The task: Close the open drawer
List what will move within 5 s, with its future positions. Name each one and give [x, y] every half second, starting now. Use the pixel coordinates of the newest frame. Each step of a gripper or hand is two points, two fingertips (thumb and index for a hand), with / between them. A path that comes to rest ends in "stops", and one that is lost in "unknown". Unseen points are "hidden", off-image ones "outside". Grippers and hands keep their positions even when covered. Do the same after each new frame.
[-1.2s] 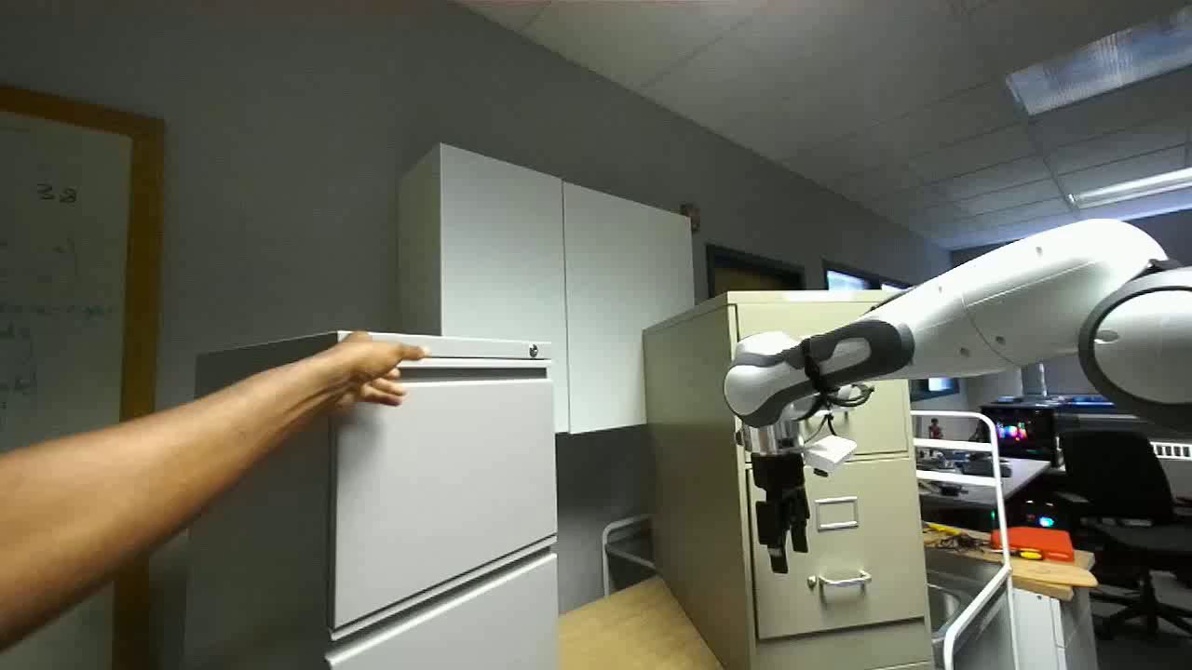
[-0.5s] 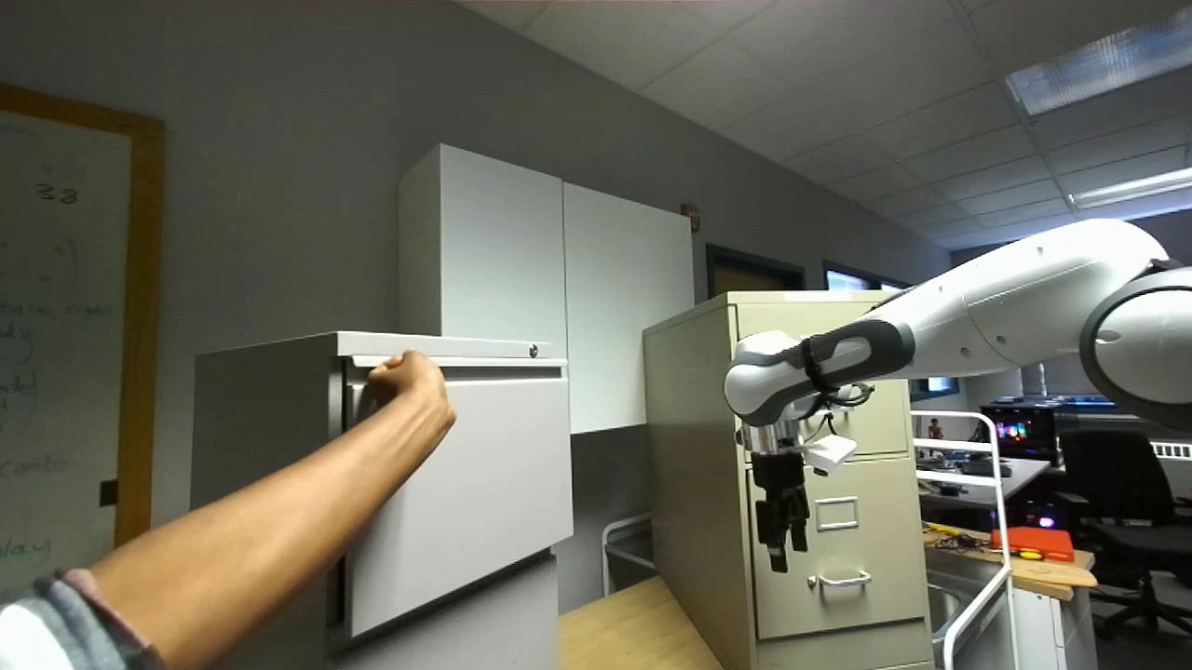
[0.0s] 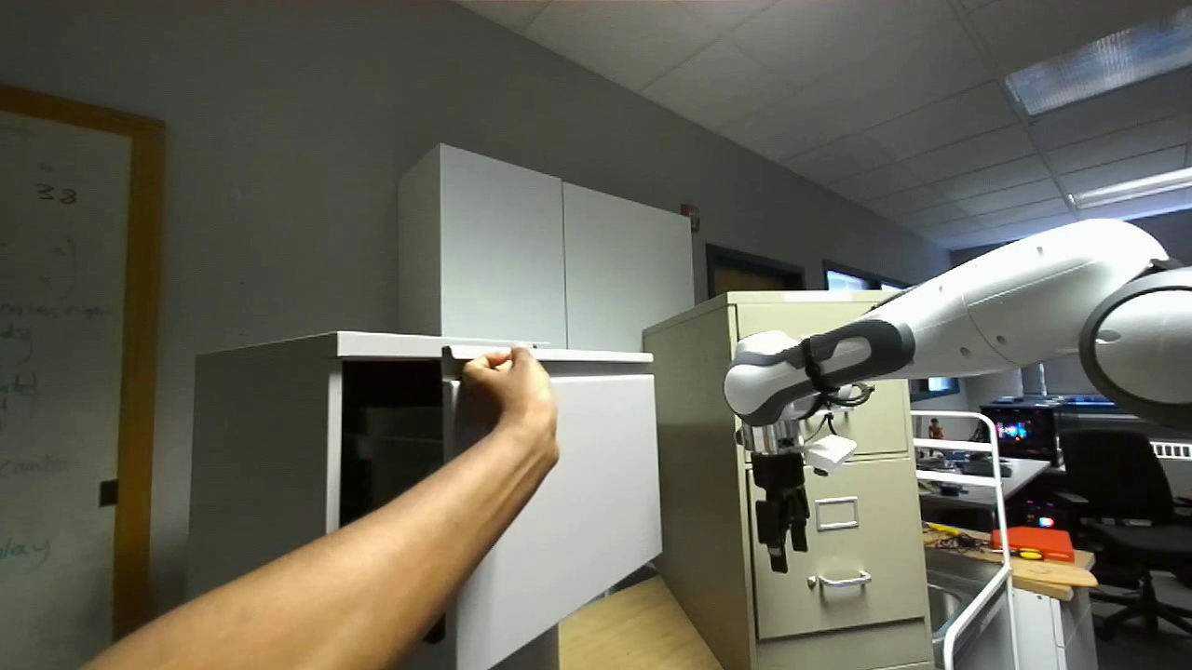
light gray cabinet drawer: [509, 493] [541, 499] [551, 501] stops
human hand: [520, 348]/[475, 367] [605, 336]/[556, 359] [631, 335]/[581, 357] outside outside outside outside outside outside outside outside

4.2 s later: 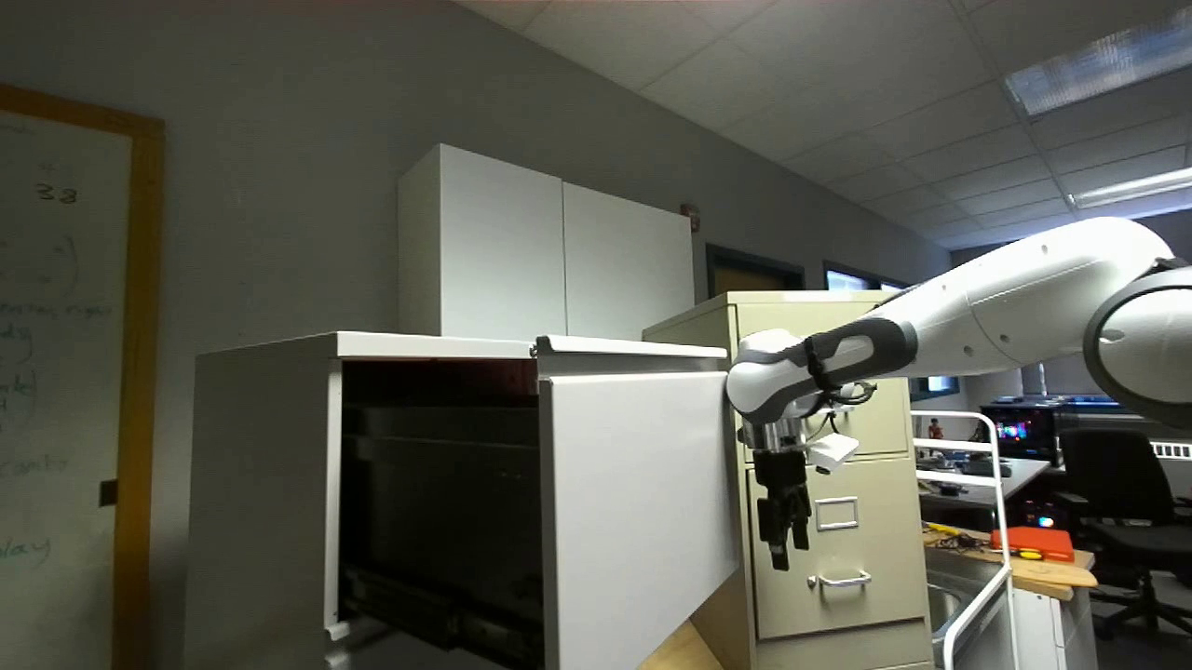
light gray cabinet drawer: [551, 501] [551, 501] [551, 501] [551, 501] [551, 501] [551, 501] [551, 501] [542, 500] [520, 496] [491, 491] [467, 487]
gripper: [802, 549]/[783, 568] [803, 549]/[783, 568] [814, 549]/[793, 567] [828, 571]/[816, 582] [824, 564]/[824, 564] [790, 511]/[789, 512] [733, 484]/[733, 485] [710, 478]/[710, 478] [672, 473]/[672, 473] [624, 463]/[624, 463] [584, 461]/[584, 461]

